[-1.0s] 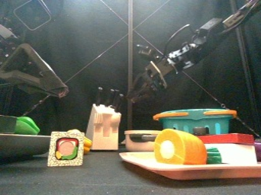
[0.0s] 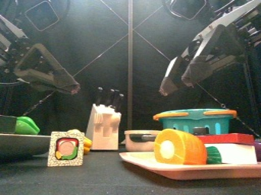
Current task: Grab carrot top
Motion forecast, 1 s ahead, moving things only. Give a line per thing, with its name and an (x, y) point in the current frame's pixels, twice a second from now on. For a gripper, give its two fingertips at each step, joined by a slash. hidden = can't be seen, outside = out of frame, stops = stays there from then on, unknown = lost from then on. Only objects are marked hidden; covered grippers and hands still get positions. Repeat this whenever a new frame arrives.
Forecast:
right gripper: (163, 94)/(188, 83) (164, 126)/(202, 121) (166, 148)/(213, 154)

